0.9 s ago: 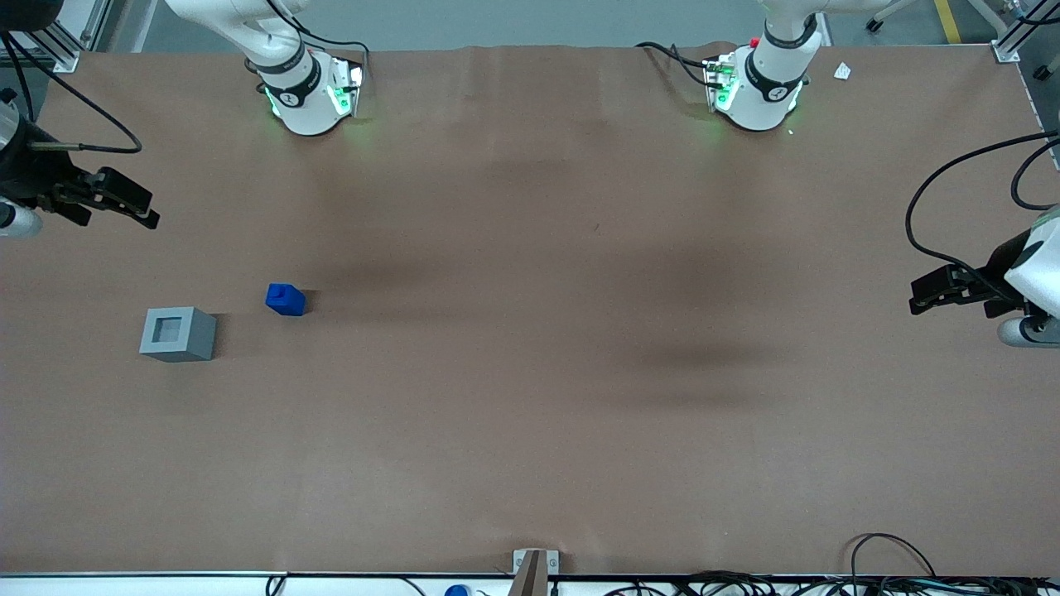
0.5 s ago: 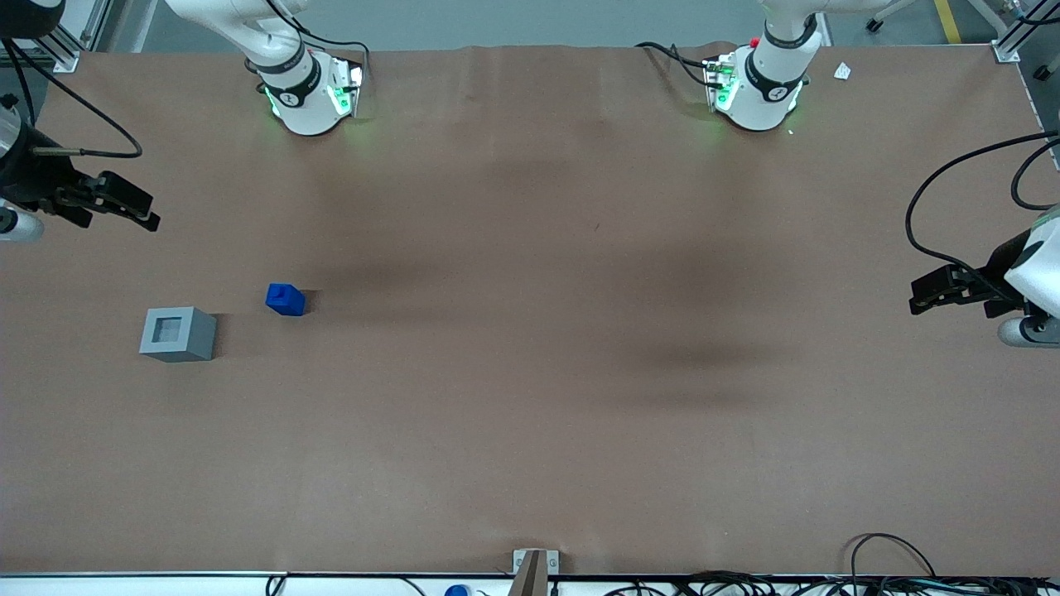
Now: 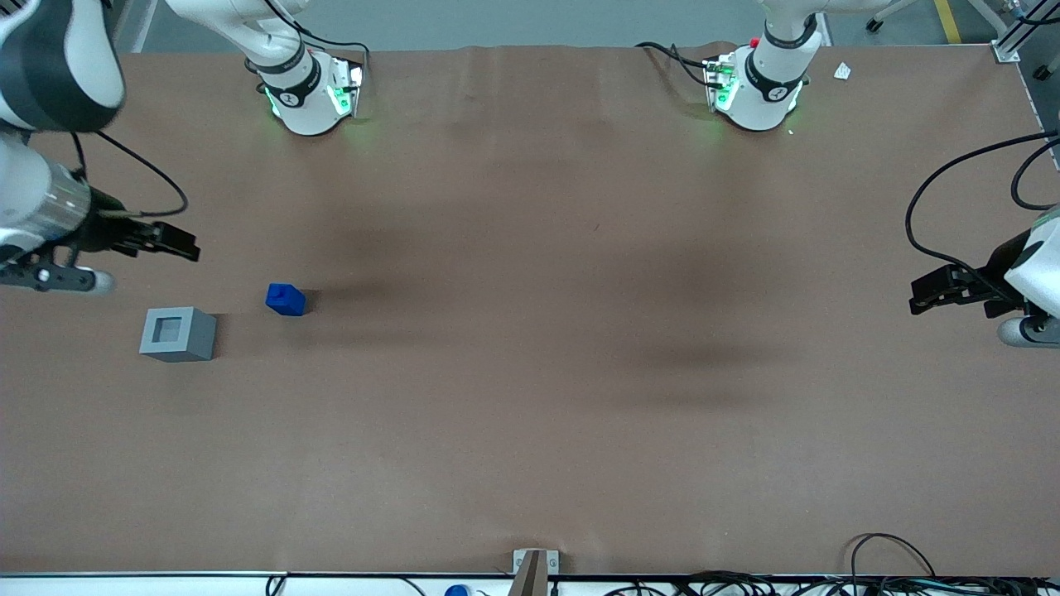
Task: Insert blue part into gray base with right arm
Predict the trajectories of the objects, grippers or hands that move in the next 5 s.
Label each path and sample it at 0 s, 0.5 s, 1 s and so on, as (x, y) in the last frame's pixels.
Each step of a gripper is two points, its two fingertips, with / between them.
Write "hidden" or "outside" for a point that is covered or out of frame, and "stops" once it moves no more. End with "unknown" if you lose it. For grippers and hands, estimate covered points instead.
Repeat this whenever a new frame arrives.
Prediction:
blue block part: (285, 300) (285, 300) (285, 300) (285, 300) (285, 300) (285, 300) (284, 301) (248, 305) (207, 310) (186, 314) (165, 319)
gripper: (138, 250)/(194, 254) (192, 267)/(239, 270) (222, 271)/(263, 274) (239, 283)/(276, 286) (255, 290)/(289, 292) (264, 290)/(296, 293) (270, 291)/(292, 293) (238, 299)/(261, 302) (188, 300)/(211, 301) (152, 301)/(176, 301) (147, 308)/(171, 308)

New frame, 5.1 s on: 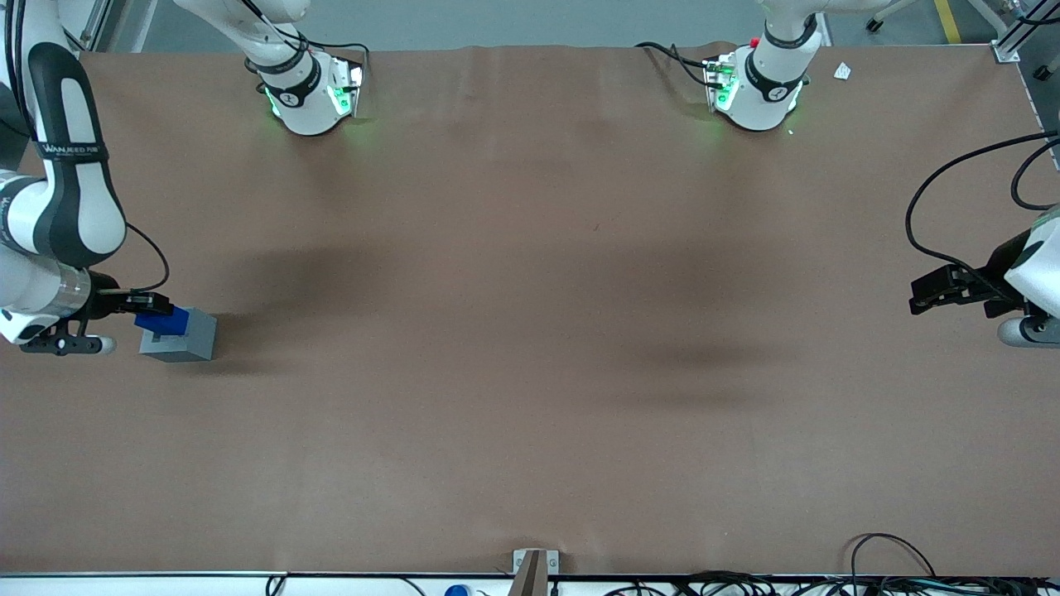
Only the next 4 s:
gripper: (146, 310)/(170, 310) (138, 318)/(162, 317) (140, 318)/(164, 317) (138, 317)/(162, 316) (139, 316)/(163, 315) (125, 317)/(169, 315) (112, 308)/(162, 307) (122, 263)/(178, 265) (112, 225)/(174, 224)

